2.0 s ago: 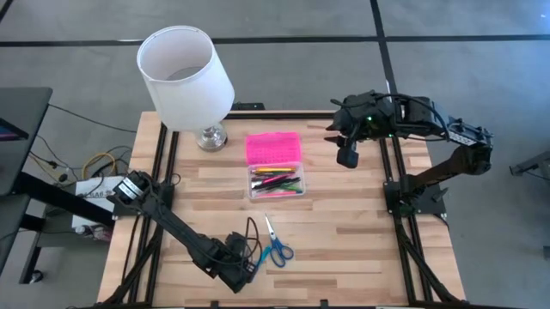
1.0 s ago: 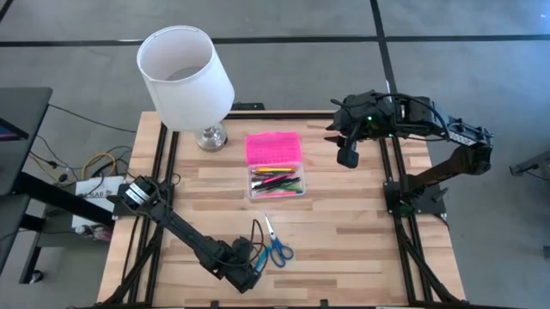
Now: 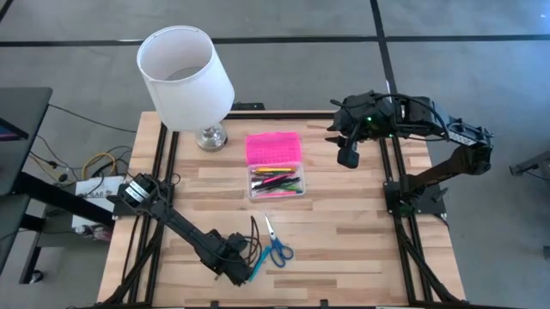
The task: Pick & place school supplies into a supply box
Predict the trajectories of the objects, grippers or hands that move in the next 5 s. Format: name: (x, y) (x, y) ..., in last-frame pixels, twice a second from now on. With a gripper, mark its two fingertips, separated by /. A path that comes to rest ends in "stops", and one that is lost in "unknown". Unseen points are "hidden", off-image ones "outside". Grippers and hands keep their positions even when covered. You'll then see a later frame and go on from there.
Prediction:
dark pen: (229, 268) (227, 266) hidden hidden hidden hidden (269, 180) stops
robot's left gripper: (224, 254)/(226, 258) (228, 255)/(228, 255) (243, 240)/(243, 240) (262, 208)/(262, 208) (276, 173)/(276, 173) (275, 170)/(276, 172) (271, 166)/(272, 174) (261, 157)/(261, 167) (227, 159)/(229, 169) (210, 163)/(212, 172) (209, 163)/(211, 172)
robot's right gripper: (326, 140)/(328, 132) (326, 140)/(328, 132) (326, 140)/(328, 132) (326, 141)/(328, 133) (326, 150)/(328, 142) (326, 158)/(328, 151) (320, 172)/(322, 164) (300, 198)/(302, 190) (284, 216)/(287, 209) (281, 247)/(285, 241) (277, 260)/(282, 255)

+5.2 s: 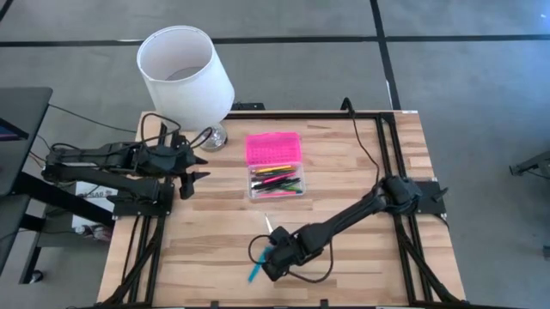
blue-handled scissors: (277, 244) (277, 244) (277, 244) (277, 244) (284, 242) (290, 239) (295, 236) (295, 234) (293, 234) hidden hidden
robot's right gripper: (278, 263)/(284, 257) (278, 260)/(288, 252) (276, 259)/(284, 251) (281, 263)/(288, 257) (295, 257)/(299, 254) (306, 255)/(310, 252) (307, 251)/(310, 249) (306, 246)/(309, 244) (306, 243)/(309, 240) (299, 222)/(301, 219) (296, 191)/(297, 188)

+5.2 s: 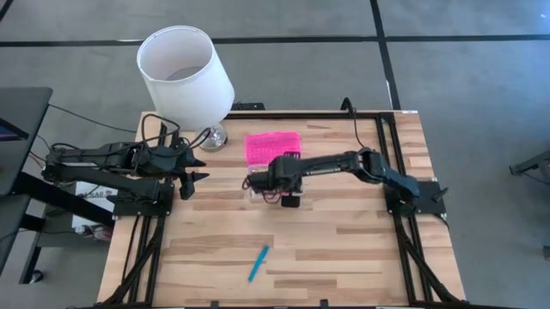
robot's left gripper: (207, 165)/(209, 174) (207, 165)/(209, 173) (207, 164)/(209, 172) (207, 167)/(210, 175) (218, 180)/(222, 187) (244, 219)/(248, 223) (259, 244)/(262, 249) (255, 252)/(258, 256) (255, 255)/(260, 261) stops
robot's right gripper: (296, 182)/(296, 179) (293, 180)/(293, 176) (296, 184)/(296, 179) (295, 184)/(296, 175) (294, 163)/(296, 152) (335, 156)/(339, 147) (346, 167)/(350, 158) stops

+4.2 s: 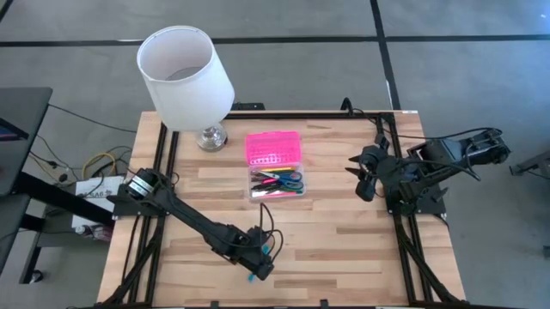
light blue pen: (259, 264) (259, 264) (259, 264) (257, 263) (249, 260) (244, 258) (242, 257) (242, 257) hidden hidden hidden
robot's left gripper: (254, 255)/(261, 261) (256, 253)/(262, 260) (256, 256)/(262, 263) (251, 257)/(257, 264) (238, 251)/(244, 258) (239, 257)/(242, 259) (242, 254)/(244, 257) (246, 250)/(247, 252) (268, 221)/(268, 224) (279, 181)/(280, 183) (277, 171)/(278, 177)

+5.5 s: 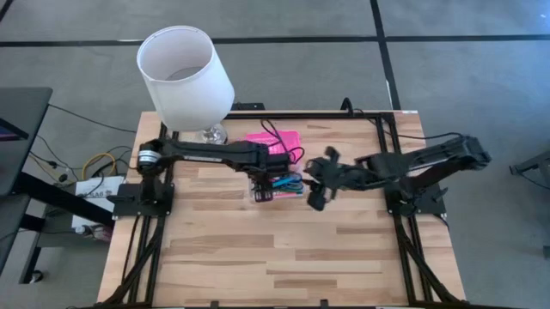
dark pen: hidden (271, 180) (271, 180) (271, 180) (271, 180) (271, 180) (272, 182) (273, 185) hidden hidden (291, 218)
blue-handled scissors: (283, 179) (283, 179) (283, 179) (283, 179) (283, 179) (283, 179) hidden hidden hidden hidden (303, 212)
light blue pen: (284, 181) (280, 183) (279, 184) (280, 184) (280, 184) (280, 185) (281, 188) (282, 192) hidden hidden (303, 225)
clear supply box with pink lid: (275, 166) (275, 166) (275, 166) (275, 166) (275, 166) (275, 166) (276, 167) (278, 171) (284, 179) (288, 190) (292, 201)
robot's left gripper: (266, 173)/(267, 183) (253, 166)/(255, 177) (242, 164)/(245, 175) (240, 162)/(243, 173) (240, 161)/(243, 172) (240, 161)/(243, 172) (239, 160)/(243, 171) (239, 160)/(243, 171) (240, 158)/(243, 169) (240, 157)/(243, 168) (256, 162)/(256, 172)
robot's right gripper: (302, 180)/(305, 172) (276, 181)/(280, 174) (270, 172)/(275, 168) (273, 179)/(278, 175) (274, 182)/(279, 177) (277, 184)/(282, 179) (278, 193)/(282, 188) (286, 200)/(289, 194) (293, 213)/(296, 207) (302, 221)/(304, 214) (302, 233)/(303, 225)

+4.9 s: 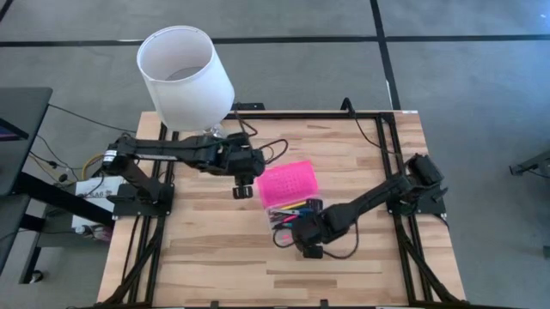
clear supply box with pink lid: (291, 201) (293, 202) (293, 202) (293, 202) (293, 202) (292, 204) (290, 206) (287, 211) (280, 215) (278, 215) (274, 215)
robot's left gripper: (253, 161)/(254, 171) (271, 177)/(269, 186) (270, 183)/(267, 191) (271, 180)/(269, 188) (268, 182)/(266, 190) (263, 188)/(261, 196) (262, 195)/(261, 204) (258, 208)/(257, 216) (253, 221)/(253, 230) (264, 205)/(261, 214) (250, 202)/(247, 210)
robot's right gripper: (303, 233)/(303, 225) (301, 222)/(305, 215) (310, 240)/(316, 235) (318, 259)/(323, 253) (315, 249)/(321, 244) (316, 247)/(322, 242) (320, 235)/(326, 231) (322, 226)/(327, 222) (320, 221)/(325, 216) (317, 225)/(322, 220) (318, 228)/(323, 222)

